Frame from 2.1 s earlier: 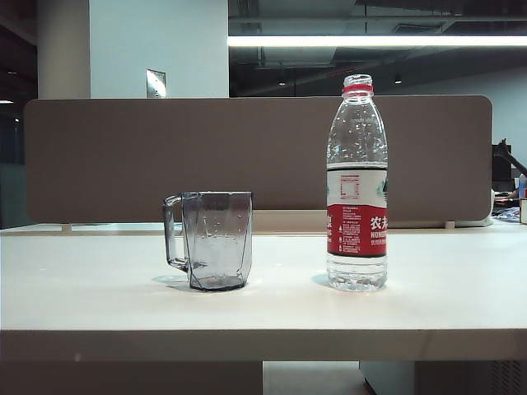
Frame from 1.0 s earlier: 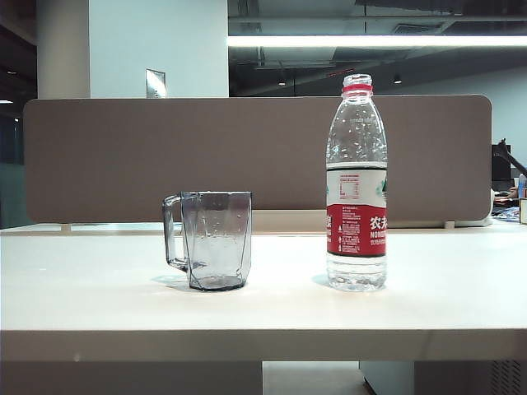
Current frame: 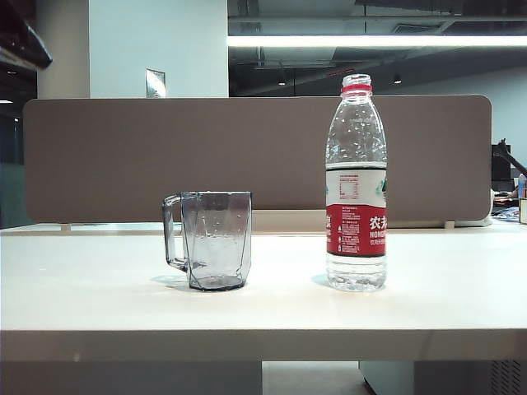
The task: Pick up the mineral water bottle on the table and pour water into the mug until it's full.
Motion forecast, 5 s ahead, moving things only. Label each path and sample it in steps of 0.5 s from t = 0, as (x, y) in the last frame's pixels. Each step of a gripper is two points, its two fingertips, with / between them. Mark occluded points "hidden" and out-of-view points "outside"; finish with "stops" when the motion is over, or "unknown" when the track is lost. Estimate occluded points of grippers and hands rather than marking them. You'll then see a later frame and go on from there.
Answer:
robot's left gripper: (50, 65)/(50, 65) (56, 42)/(56, 42) stops
robot's right gripper: outside outside outside outside outside outside outside outside (525, 166)/outside outside outside

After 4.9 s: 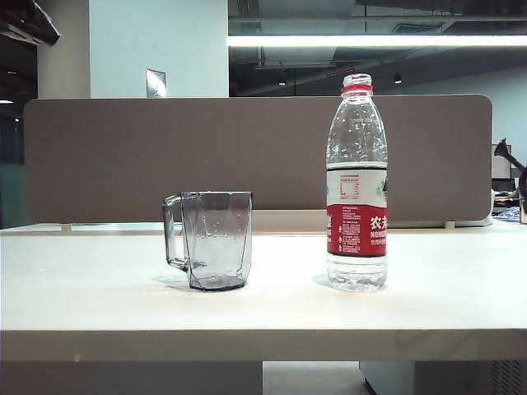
clear water bottle with red label: (357, 185) (357, 185) (357, 185) (357, 185) (357, 185) (353, 185) (349, 184) (346, 187) (339, 184) (330, 178) (328, 176)
robot's right gripper: outside outside (406, 220)/(437, 226) (352, 216)/(416, 221) (316, 229)/(376, 232) (314, 219)/(358, 222) (325, 221)/(356, 220) (343, 229)/(369, 215) (362, 243)/(377, 218) (352, 208)/(364, 182) (348, 197)/(353, 168)

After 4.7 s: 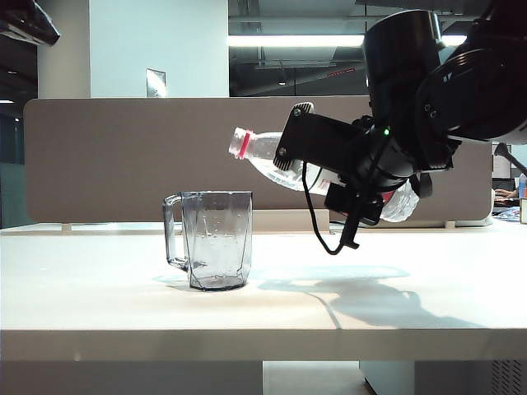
clear water bottle with red label: (325, 174) (330, 177) (333, 176) (333, 168) (331, 166) (330, 164) (329, 161) (324, 157) (313, 149) (319, 134) (316, 154)
robot's right gripper: (341, 201)/(351, 173) (349, 197)/(352, 168) (356, 191)/(355, 162) (356, 180)/(353, 150) (354, 179)/(350, 149) (352, 172)/(349, 142) (352, 172)/(349, 142) (352, 170)/(349, 140) (334, 169)/(338, 139) (318, 164)/(343, 149) (299, 167)/(328, 168)

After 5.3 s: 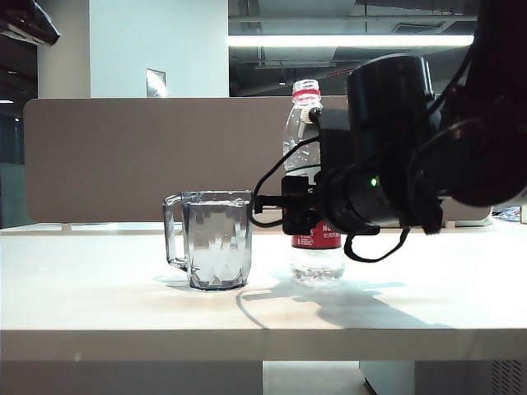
robot's right gripper: (291, 213)/(320, 214) (286, 214)/(319, 215) (272, 223)/(333, 222) (286, 228)/(348, 223) (370, 206)/(376, 206) (439, 173)/(441, 173) (469, 170)/(471, 170) outside outside outside outside

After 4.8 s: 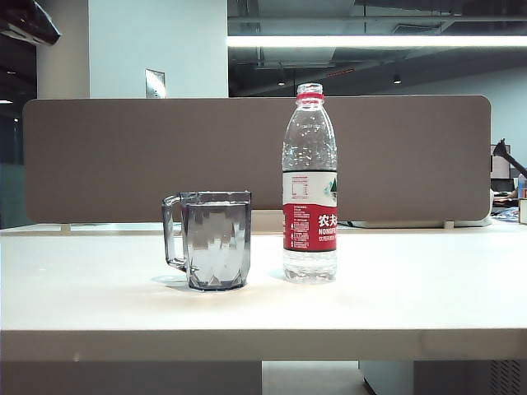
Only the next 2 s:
robot's left gripper: (57, 41)/(57, 41) (57, 42)/(57, 42) outside outside outside

